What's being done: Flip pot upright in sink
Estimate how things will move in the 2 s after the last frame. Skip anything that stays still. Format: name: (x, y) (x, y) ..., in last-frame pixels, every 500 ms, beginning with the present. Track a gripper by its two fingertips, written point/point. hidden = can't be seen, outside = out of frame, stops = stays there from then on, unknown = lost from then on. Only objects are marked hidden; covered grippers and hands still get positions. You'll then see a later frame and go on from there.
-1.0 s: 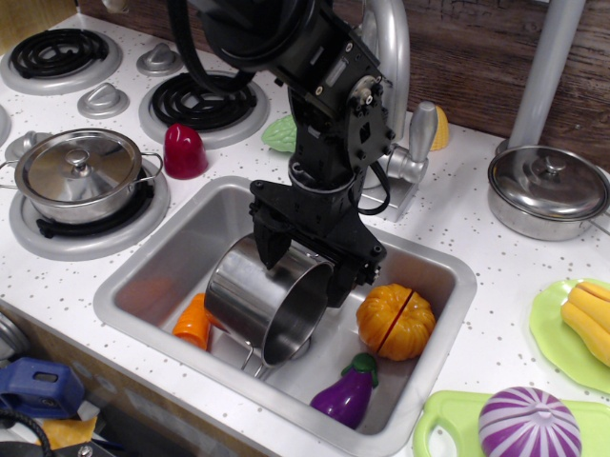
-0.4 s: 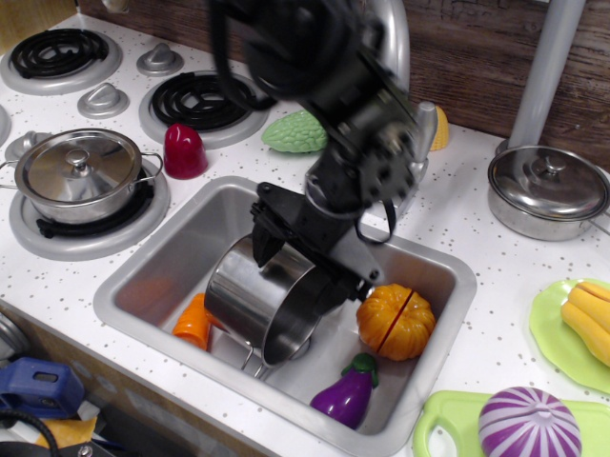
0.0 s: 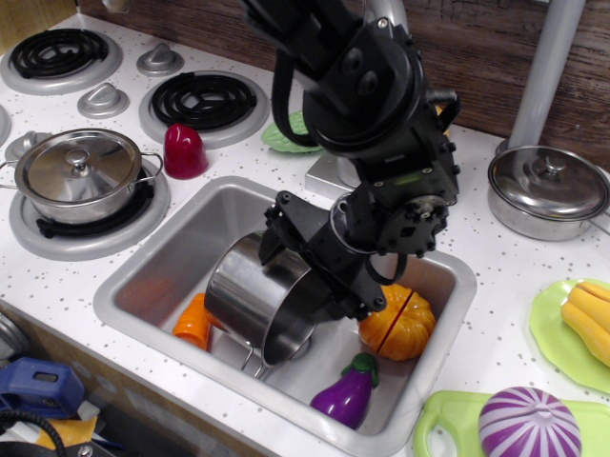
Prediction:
open steel pot: (267, 299) (266, 299) (256, 292) (278, 303) (295, 315)
black robot gripper: (263, 264)/(313, 318) (243, 248)/(290, 305) (239, 245)/(265, 276) (241, 256)/(258, 274) (244, 270)/(255, 283)

